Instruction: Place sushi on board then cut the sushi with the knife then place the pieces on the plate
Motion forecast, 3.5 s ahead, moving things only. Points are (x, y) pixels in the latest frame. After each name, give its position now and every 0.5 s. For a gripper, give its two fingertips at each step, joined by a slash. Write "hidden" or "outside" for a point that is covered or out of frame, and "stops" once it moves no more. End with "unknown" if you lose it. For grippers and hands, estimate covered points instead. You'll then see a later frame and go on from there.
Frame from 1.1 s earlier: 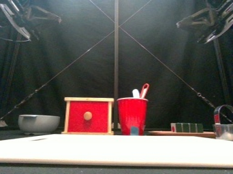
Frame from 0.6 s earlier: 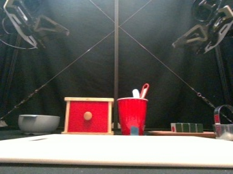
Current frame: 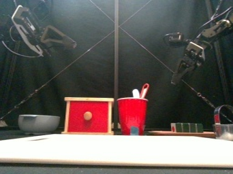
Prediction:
green toy sushi roll: (187, 128) (187, 128) (187, 128) (187, 128) (186, 128) (184, 110) (181, 102) (178, 94)
right gripper: (174, 84)/(173, 82) (180, 100)/(177, 98) (185, 115)/(182, 114) (188, 127)/(181, 125) (190, 131)/(185, 130) (182, 111)/(181, 110) (176, 102)/(180, 102) (170, 94)/(179, 94)

